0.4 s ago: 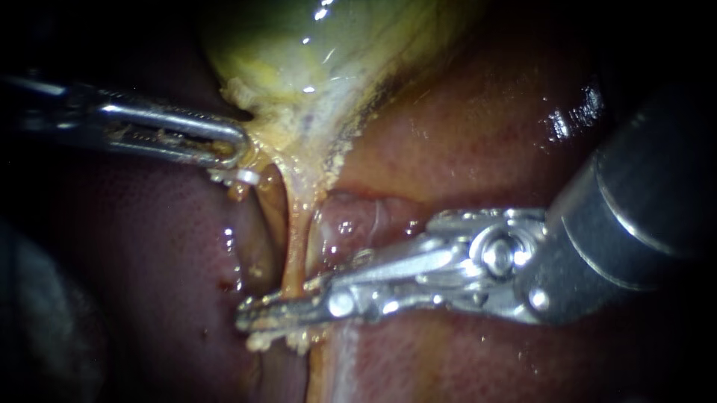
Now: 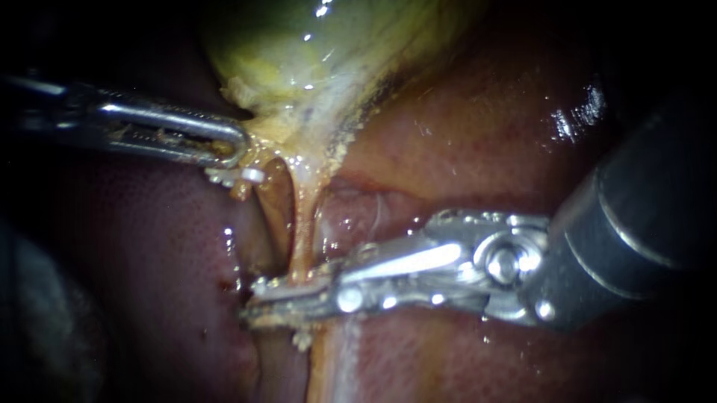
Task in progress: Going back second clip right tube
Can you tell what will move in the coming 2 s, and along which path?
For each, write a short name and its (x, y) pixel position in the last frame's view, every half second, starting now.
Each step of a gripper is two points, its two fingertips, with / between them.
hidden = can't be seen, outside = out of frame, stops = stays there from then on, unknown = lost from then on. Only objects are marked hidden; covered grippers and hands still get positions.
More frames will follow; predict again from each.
white surgical clip: (294, 288) (314, 269) (316, 273) (318, 277) (320, 281)
right gripper: (252, 287)/(242, 317) (277, 260)/(261, 313) (336, 235)/(325, 297) (394, 210)/(388, 280) (441, 190)/(439, 266)

